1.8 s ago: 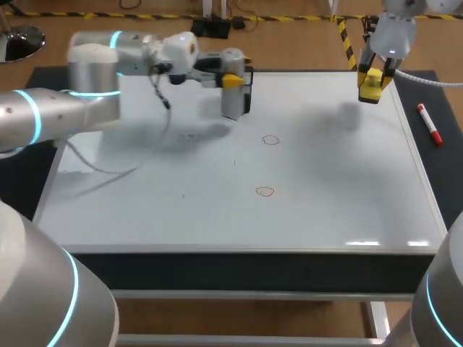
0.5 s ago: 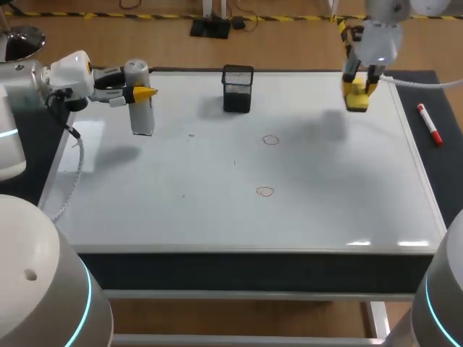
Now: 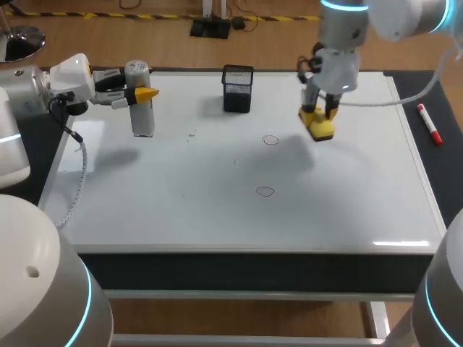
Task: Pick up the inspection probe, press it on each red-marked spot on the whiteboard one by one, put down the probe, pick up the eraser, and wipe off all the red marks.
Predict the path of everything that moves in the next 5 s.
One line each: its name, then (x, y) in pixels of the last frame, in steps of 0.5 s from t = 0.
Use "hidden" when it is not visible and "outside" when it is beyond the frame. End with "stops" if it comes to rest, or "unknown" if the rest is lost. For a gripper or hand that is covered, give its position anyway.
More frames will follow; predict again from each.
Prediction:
yellow whiteboard eraser: (318, 124) (288, 139) (271, 140) (276, 138) (284, 136) (288, 128) (277, 128) (267, 136) (270, 137) (287, 131) (308, 117)
robot's right gripper: (320, 121) (290, 136) (272, 138) (271, 139) (283, 136) (296, 130) (280, 122) (264, 136) (271, 137) (288, 131) (306, 121)

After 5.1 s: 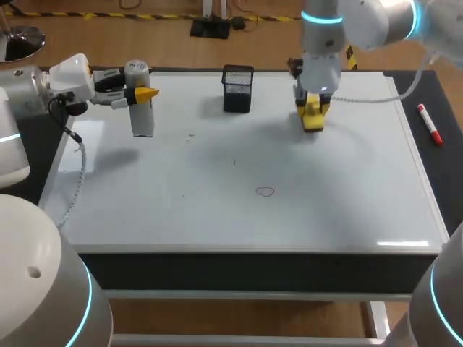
grey cylindrical inspection probe: (140, 98) (140, 98) (142, 99) (146, 99) (159, 103) (211, 118) (259, 138) (271, 151) (273, 157) stops
yellow whiteboard eraser: (312, 114) (347, 98) (369, 89) (374, 89) stops
robot's left gripper: (148, 79) (148, 79) (148, 79) (148, 79) (166, 83) (220, 99) (275, 122) (285, 136) (287, 142) (283, 145) (283, 145)
robot's right gripper: (312, 114) (352, 89) (374, 88) (379, 88) stops

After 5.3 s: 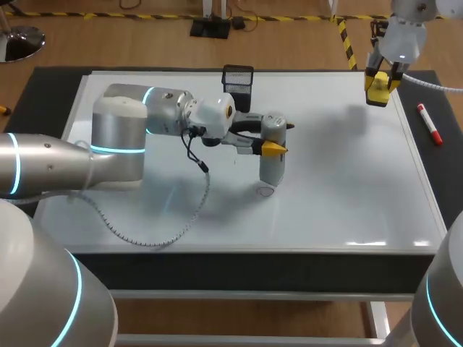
grey cylindrical inspection probe: (273, 149) (232, 119) (176, 106) (156, 103) stops
yellow whiteboard eraser: (378, 89) (378, 89) (378, 89) (378, 89) (357, 119) (334, 153) (297, 185) (271, 195) (263, 194) (268, 188) (282, 179)
robot's left gripper: (285, 135) (241, 104) (184, 89) (163, 85) stops
robot's right gripper: (379, 88) (379, 88) (379, 88) (379, 88) (367, 96) (337, 149) (301, 188) (272, 196) (263, 192) (268, 187) (286, 177)

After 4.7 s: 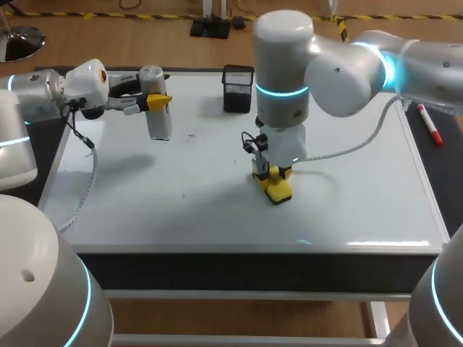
yellow whiteboard eraser: (273, 184) (289, 176) (320, 137) (328, 119) (321, 114) (307, 104) (297, 93) (296, 91) (296, 95) stops
robot's right gripper: (275, 183) (290, 174) (322, 132) (342, 118) (334, 114) (308, 106) (296, 87) (298, 91) (298, 95) (299, 99) (312, 81)

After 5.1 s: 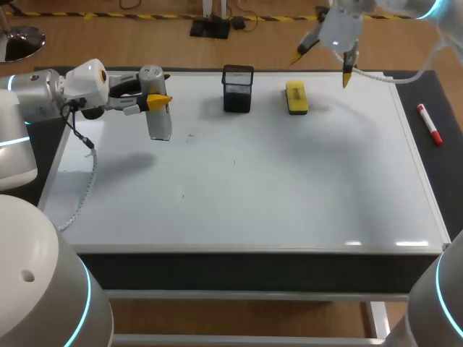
grey cylindrical inspection probe: (156, 103) (156, 103) (158, 100) (174, 83) (198, 58) (221, 34) (231, 38) (239, 43) (239, 53) (239, 64) (241, 70)
robot's left gripper: (163, 85) (163, 85) (163, 85) (181, 56) (208, 23) (230, 14) (244, 15) (248, 24) (248, 36) (247, 45) (250, 52)
robot's right gripper: (318, 76) (344, 56) (356, 44) stops

